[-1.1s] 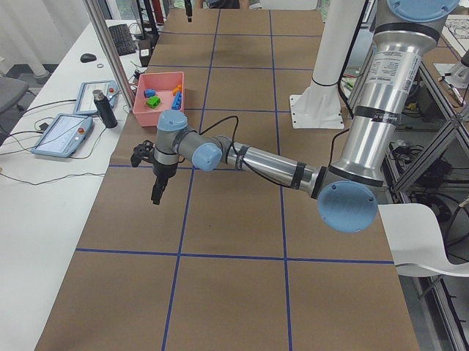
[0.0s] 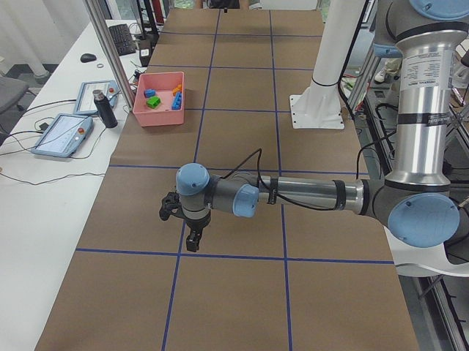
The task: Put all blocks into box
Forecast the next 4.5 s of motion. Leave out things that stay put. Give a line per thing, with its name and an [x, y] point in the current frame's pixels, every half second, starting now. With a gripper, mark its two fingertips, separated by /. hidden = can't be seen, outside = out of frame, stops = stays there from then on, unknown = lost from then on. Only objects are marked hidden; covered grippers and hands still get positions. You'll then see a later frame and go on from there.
robot's right gripper: [227, 13]/[226, 8] [234, 10]/[234, 5] [237, 9]/[237, 4] [238, 6]/[239, 0] stops

